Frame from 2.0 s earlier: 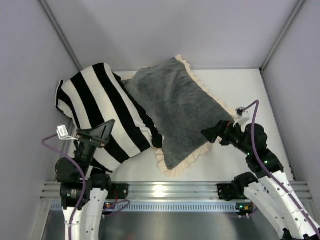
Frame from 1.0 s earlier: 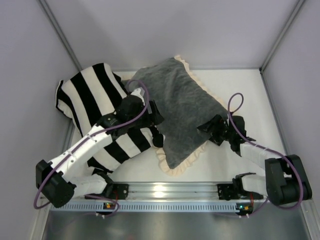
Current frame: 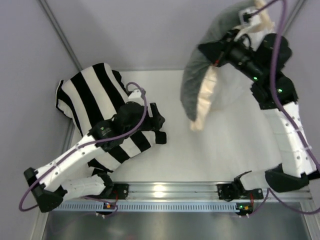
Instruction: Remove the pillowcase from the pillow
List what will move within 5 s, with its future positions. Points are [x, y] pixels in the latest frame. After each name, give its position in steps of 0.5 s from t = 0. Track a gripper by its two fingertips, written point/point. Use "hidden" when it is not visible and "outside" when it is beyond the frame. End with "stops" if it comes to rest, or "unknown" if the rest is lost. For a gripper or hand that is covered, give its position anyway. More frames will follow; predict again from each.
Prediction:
grey and white ruffled pillowcase: [225, 65] [176, 97] [177, 97] [178, 97] [182, 90] [183, 88] [183, 90] [183, 95] [184, 98] stops
robot's left gripper: [149, 120]/[164, 119] [126, 120]/[138, 116] [152, 117]/[166, 115] [172, 122]/[185, 123] [169, 105]/[181, 102] [174, 103]/[186, 102] [179, 107]/[193, 108] [187, 103]/[200, 104] [190, 109]/[203, 110] [198, 115]/[212, 116] [197, 116]/[198, 116]
robot's right gripper: [199, 46]/[200, 46] [143, 92]/[157, 83] [202, 81]/[219, 83] [204, 89]/[218, 91] [220, 112]/[221, 112] [211, 104]/[223, 107] [208, 91]/[217, 95] [216, 116]/[216, 116] [207, 127]/[208, 128] [217, 122]/[226, 126] [218, 113]/[227, 117]

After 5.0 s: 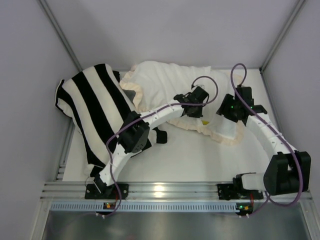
robot's left gripper: [197, 116]/[197, 116] [195, 118]/[195, 118] [192, 117]/[192, 117] [197, 119]/[209, 121] [200, 119]/[214, 120] [211, 119]/[211, 119] [206, 118]/[206, 118] [198, 114]/[198, 114] [199, 116]/[199, 116] [201, 117]/[201, 117] [202, 114]/[202, 114]
robot's right gripper: [218, 113]/[226, 117] [208, 114]/[215, 117] [223, 124]/[223, 124] [220, 129]/[220, 129] [219, 129]/[219, 129] [221, 131]/[221, 131] [228, 130]/[229, 130] [217, 129]/[222, 132] [214, 113]/[222, 117] [215, 126]/[217, 128] [219, 131]/[219, 131]

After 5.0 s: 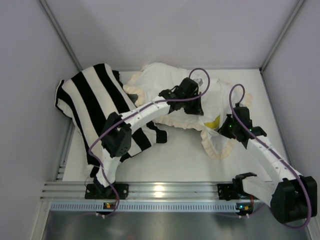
grey and white ruffled pillowcase: [187, 104] [188, 107] [187, 109] [184, 114] [183, 116] [179, 121] [184, 120] [195, 113] stops
white pillow with yellow band: [186, 98] [187, 100] [186, 104] [183, 107] [182, 110] [181, 114] [188, 115] [197, 107] [196, 109] stops
robot's left gripper: [202, 114]/[202, 114] [198, 114]/[198, 114] [177, 121]/[178, 121] [167, 125]/[167, 125] [163, 126]/[163, 126] [154, 130]/[154, 130] [171, 136]/[171, 136] [190, 121]/[192, 122] [179, 129]/[191, 129] [179, 155]/[190, 156] [182, 147]/[189, 147]
robot's right gripper: [219, 131]/[219, 131] [211, 132]/[211, 132] [216, 127]/[219, 129] [217, 123]/[227, 127] [228, 115]/[229, 116] [219, 125]/[223, 127] [220, 117]/[235, 126] [235, 105]/[252, 116] [208, 133]/[222, 140] [201, 139]/[213, 144] [200, 140]/[211, 142]

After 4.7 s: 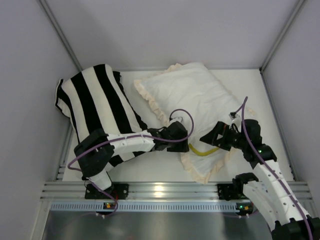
white pillow with yellow band: [196, 110] [197, 109] [198, 107] [199, 106] [199, 106] [199, 107] [202, 109] [204, 111] [200, 113] [195, 116] [196, 118]
robot's left gripper: [179, 150]/[188, 150] [189, 144]/[189, 144] [197, 135]/[197, 135] [197, 134]/[197, 134] [198, 139]/[198, 139] [199, 140]/[199, 140] [184, 127]/[184, 127] [179, 127]/[179, 127] [173, 131]/[184, 132] [172, 138]/[178, 138] [178, 143]/[191, 145]
robot's right gripper: [200, 139]/[211, 143] [200, 142]/[211, 144] [202, 144]/[212, 146] [207, 142]/[220, 146] [210, 139]/[223, 145] [216, 136]/[216, 136] [221, 138]/[221, 138] [225, 139]/[225, 139] [216, 143]/[216, 143] [189, 155]/[198, 153] [216, 124]/[232, 128]

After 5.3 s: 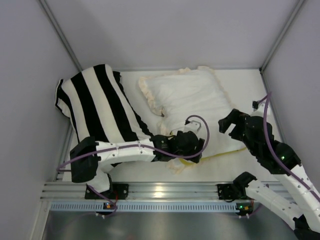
grey and white ruffled pillowcase: [191, 112] [191, 112] [190, 112] [185, 116] [183, 117] [182, 116] [181, 114] stops
white pillow with yellow band: [196, 118] [196, 118] [195, 118] [188, 122] [185, 123] [183, 123] [181, 124] [180, 127] stops
robot's left gripper: [187, 150]/[201, 155] [182, 151]/[196, 158] [181, 153]/[181, 153] [158, 150]/[158, 150] [157, 150]/[157, 150] [153, 150]/[153, 150] [148, 151]/[148, 151] [145, 153]/[145, 153] [146, 154]/[146, 154] stops
robot's right gripper: [220, 121]/[237, 126] [222, 120]/[239, 126] [218, 122]/[235, 126] [206, 132]/[220, 134] [207, 135]/[216, 135] [209, 130]/[209, 130] [212, 115]/[212, 116] [219, 116]/[219, 117] [208, 125]/[216, 126] [206, 142]/[214, 143] [202, 138]/[210, 141]

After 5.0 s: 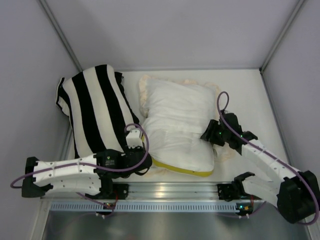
grey and white ruffled pillowcase: [182, 113] [183, 111] [183, 111] [182, 112] [182, 112] [182, 111] [181, 111] [176, 108] [173, 105] [173, 103] [173, 103]
white pillow with yellow band: [181, 127] [180, 127] [181, 128] [181, 129] [181, 129] [181, 128] [180, 127] [177, 124] [179, 123] [191, 124] [194, 124]
robot's left gripper: [148, 155]/[148, 155] [146, 155]/[146, 155] [147, 156]/[147, 156] [149, 156]/[149, 156] [149, 156]/[149, 156] [150, 156]/[150, 156] [150, 155]/[150, 155] [141, 151]/[141, 151] [153, 153]/[153, 153] [196, 161]/[201, 163] [169, 130]/[186, 132]
robot's right gripper: [202, 137]/[210, 140] [209, 114]/[216, 118] [214, 106]/[221, 111] [215, 119]/[222, 122] [200, 135]/[207, 141] [202, 119]/[210, 126] [204, 123]/[206, 125] [206, 105]/[207, 105] [195, 84]/[199, 87] [220, 85]/[229, 89] [217, 115]/[225, 118]

